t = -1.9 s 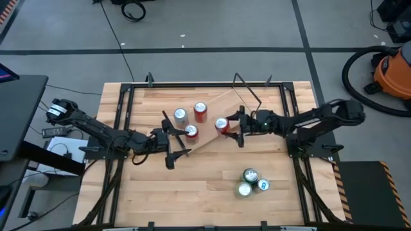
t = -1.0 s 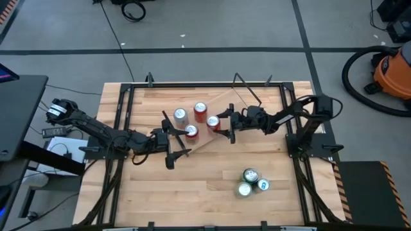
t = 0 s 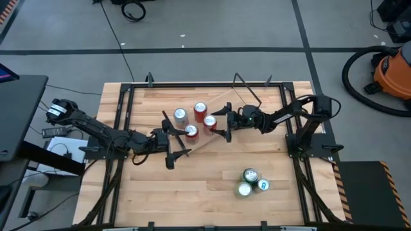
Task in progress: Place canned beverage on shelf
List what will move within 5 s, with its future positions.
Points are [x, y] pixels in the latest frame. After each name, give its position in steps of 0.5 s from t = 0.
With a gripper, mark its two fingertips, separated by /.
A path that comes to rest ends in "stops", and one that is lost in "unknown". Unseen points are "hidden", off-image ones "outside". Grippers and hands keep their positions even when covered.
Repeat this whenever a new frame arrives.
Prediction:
robot's right gripper: [210, 130]/[211, 114] [216, 122]/[220, 106] [219, 135]/[220, 120] [216, 132]/[219, 117] [217, 132]/[218, 118] [217, 129]/[216, 115] [214, 126]/[214, 111] [215, 118]/[218, 104] [214, 125]/[215, 111] [213, 125]/[214, 111] [212, 122]/[211, 107]

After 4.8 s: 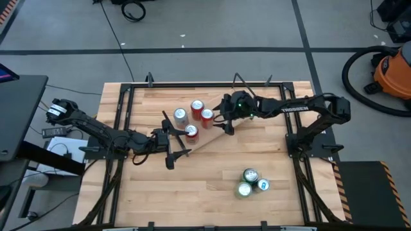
robot's left gripper: [189, 133]/[192, 149] [189, 133]/[192, 149] [189, 133]/[192, 149] [189, 133]/[192, 149] [189, 133]/[192, 150] [189, 133]/[192, 150] [189, 134]/[191, 150] [189, 134]/[192, 150] [189, 131]/[192, 148] [189, 123]/[193, 140] [190, 124]/[193, 141]
robot's right gripper: [213, 125]/[213, 110] [211, 119]/[210, 104] [211, 124]/[209, 110] [214, 131]/[212, 116] [221, 128]/[220, 113] [232, 151]/[230, 134] [248, 178]/[242, 161] [257, 185]/[256, 168] [259, 192]/[262, 176] stops

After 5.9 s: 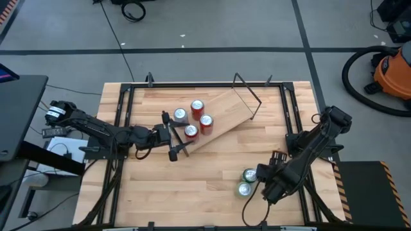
slim silver can with blue tab: hidden hidden [231, 130] [221, 107] [215, 102] stops
robot's left gripper: [190, 124]/[193, 141] [190, 132]/[192, 149] [189, 141]/[190, 158] [189, 141]/[190, 158] [189, 141]/[190, 158] [189, 142]/[190, 159] stops
robot's right gripper: [268, 179]/[271, 167] [255, 156]/[258, 144] [237, 134]/[239, 123] [226, 110]/[229, 99] [216, 103]/[218, 93] [216, 103]/[219, 94] [214, 105]/[217, 96] [214, 106]/[217, 96] [213, 106]/[216, 96] [219, 109]/[222, 99] [227, 132]/[228, 119]

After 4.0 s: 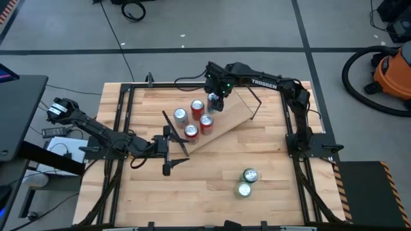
dark green soda can: [249, 176] [249, 176] [249, 176] [249, 176] hidden hidden hidden [238, 150] [235, 141] hidden [222, 118]
robot's right gripper: [213, 106]/[216, 96] [219, 109]/[222, 99] [227, 132]/[228, 119] [241, 169]/[238, 154] [249, 179]/[244, 161] [254, 183]/[247, 167] [254, 180]/[247, 166] [245, 158]/[239, 145] [239, 143]/[236, 130] [229, 130]/[232, 116] [222, 121]/[228, 110]

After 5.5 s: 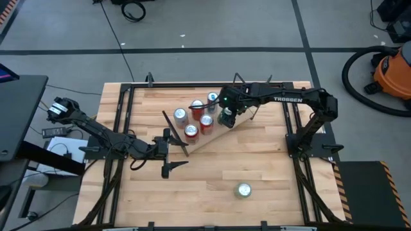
robot's right gripper: [224, 119]/[231, 108] [224, 118]/[230, 108] [222, 118]/[229, 106] [224, 123]/[230, 110] [231, 133]/[237, 119] [234, 170]/[233, 152] [237, 196]/[232, 177] [243, 198]/[236, 181] [243, 190]/[240, 174] [235, 169]/[238, 155] [235, 162]/[237, 147]

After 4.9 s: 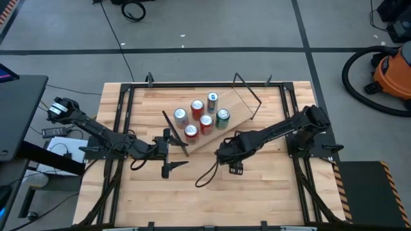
robot's right gripper: [234, 161]/[237, 147] [239, 163]/[235, 146] [248, 160]/[234, 150] [247, 156]/[231, 152] [246, 160]/[230, 157] [244, 160]/[231, 155] [242, 166]/[237, 153] [236, 163]/[241, 150] [235, 167]/[239, 151] [244, 167]/[235, 152] [247, 167]/[234, 156]

